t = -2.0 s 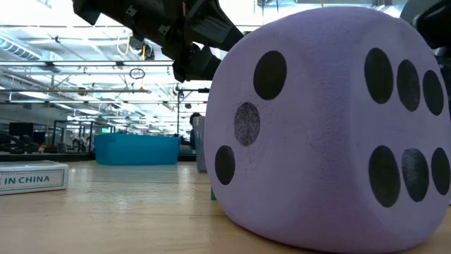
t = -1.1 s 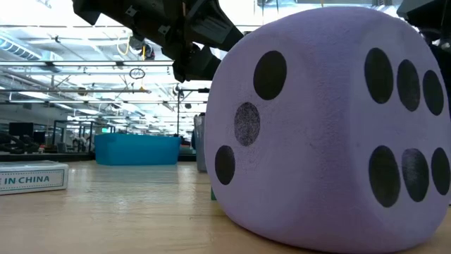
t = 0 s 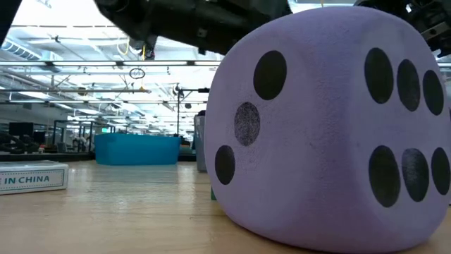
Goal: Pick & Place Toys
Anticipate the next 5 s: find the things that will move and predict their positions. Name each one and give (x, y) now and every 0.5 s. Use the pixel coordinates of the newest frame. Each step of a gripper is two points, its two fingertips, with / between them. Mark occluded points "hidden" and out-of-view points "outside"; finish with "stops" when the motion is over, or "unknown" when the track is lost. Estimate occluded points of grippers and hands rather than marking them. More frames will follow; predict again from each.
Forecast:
robot's left gripper: (300, 62)/(323, 40) (317, 47)/(322, 42) (268, 54)/(272, 50) (246, 109)/(250, 104) (243, 112)/(255, 98) (234, 43)/(241, 24) (228, 34)/(235, 13) (224, 43)/(232, 23) stops
robot's right gripper: (332, 96)/(330, 97) (333, 94)/(329, 96) (353, 92)/(346, 95) (352, 85)/(346, 88) (350, 83)/(344, 86) (353, 68)/(347, 72) outside/(407, 52) (390, 177)/(368, 171) (351, 152)/(338, 147) (370, 162)/(353, 161) (399, 188)/(398, 188)

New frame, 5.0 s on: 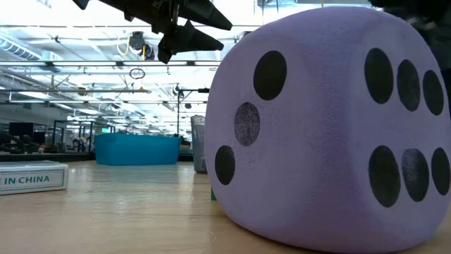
robot's left gripper: (224, 45)/(231, 26) (223, 46)/(231, 27) (223, 47)/(231, 28) (222, 47)/(231, 28) (221, 50)/(230, 31) (223, 46)/(231, 26) (257, 58)/(268, 39) (310, 69)/(326, 50) (315, 61)/(320, 55) (262, 72)/(265, 65) (246, 105)/(252, 97)
robot's right gripper: (399, 188)/(398, 188) (401, 158)/(401, 158) (377, 144)/(361, 138) (393, 192)/(373, 181) (396, 200)/(371, 191) (370, 160)/(353, 160) (321, 99)/(312, 88) (307, 91)/(300, 75) (307, 85)/(300, 72) (322, 53)/(320, 42) (323, 53)/(321, 44)

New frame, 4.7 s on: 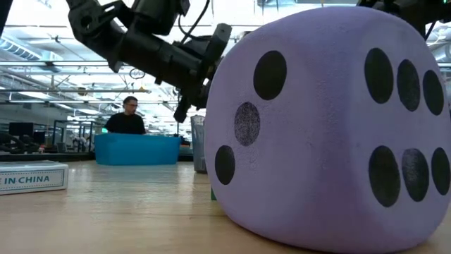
white playing card box: (27, 177) (27, 177) (27, 177) (27, 177) (33, 176) (42, 175) (52, 173) (55, 172) (58, 172) stops
robot's left gripper: (245, 101)/(249, 96) (243, 109)/(254, 95) (240, 111)/(254, 94) (251, 30)/outside (227, 13)/outside (8, 162)/outside outside (136, 123)/(122, 105) (134, 108)/(117, 93) (129, 131)/(132, 118) (120, 151)/(110, 145)

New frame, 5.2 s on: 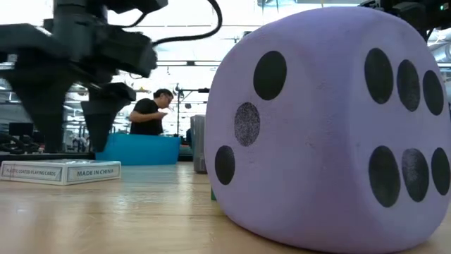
white playing card box: (61, 171) (61, 171) (58, 172) (56, 172) (73, 171) (85, 170) (90, 169) (129, 147) (191, 110) (229, 88) hidden
robot's left gripper: (100, 151)/(61, 150) (94, 158)/(44, 166) (92, 157)/(47, 161) (71, 158)/(10, 158) (89, 155)/(40, 169) (110, 160)/(69, 177) (105, 181)/(75, 194) (136, 152)/(120, 146) (220, 60)/(221, 56) (231, 82)/(242, 79) (230, 58)/(243, 33)

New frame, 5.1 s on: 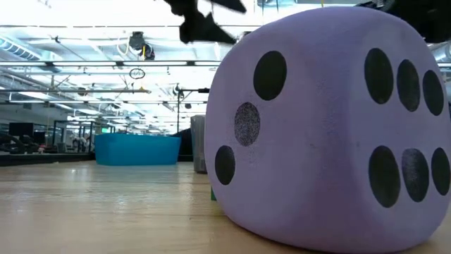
purple foam die: (328, 130) (328, 130) (319, 131) (280, 139) (282, 143) stops
green toy brick: (241, 176) (241, 176) (235, 175) (210, 167) (210, 167) (210, 167) (211, 167) (217, 119) (227, 40) (230, 34) (230, 35)
robot's left gripper: (234, 45)/(244, 17) (214, 54)/(226, 24) (215, 54)/(225, 22) (213, 58)/(223, 28) (211, 62)/(222, 28) (208, 130)/(219, 112) (206, 173)/(216, 175) (191, 158)/(191, 156) (221, 48)/(222, 41) (225, 42)/(226, 34) (224, 43)/(225, 34)
robot's right gripper: (328, 54)/(317, 51) outside/(314, 15) (304, 83)/(294, 84) (289, 107)/(289, 107) (308, 84)/(307, 84) (313, 86)/(312, 86) (313, 86)/(312, 86) (325, 73)/(325, 73) (317, 68)/(315, 68) (263, 31)/(248, 57) (236, 37)/(225, 59)

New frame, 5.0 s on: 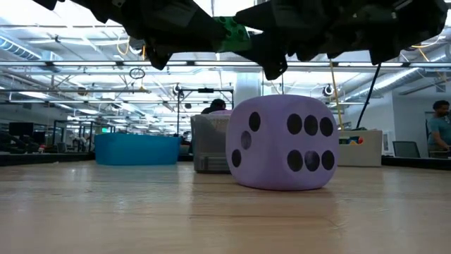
purple foam die: (282, 143) (282, 143) (282, 143) (282, 143) (282, 143) (282, 143) (282, 143) (271, 143) (268, 143) (283, 122) (329, 43)
green toy brick: (230, 35) (232, 28) (286, 35) (322, 94) hidden hidden hidden hidden hidden hidden hidden
robot's left gripper: (224, 43)/(225, 34) (225, 40)/(225, 30) (236, 10)/outside (234, 17)/outside (236, 23)/(236, 3) (236, 23)/(236, 4) (236, 24)/(236, 5) (234, 30)/(234, 11) (233, 30)/(234, 11) (233, 31)/(234, 12) (235, 29)/(236, 8)
robot's right gripper: (236, 37)/(225, 59) (234, 41)/(231, 47) (287, 38)/(286, 39) (324, 96)/(324, 97) (346, 123)/(351, 122) (317, 113)/(323, 117) (377, 14)/(333, 30) (289, 139)/(260, 107) (285, 164)/(267, 145) (294, 126)/(279, 113) (346, 28)/(331, 28)

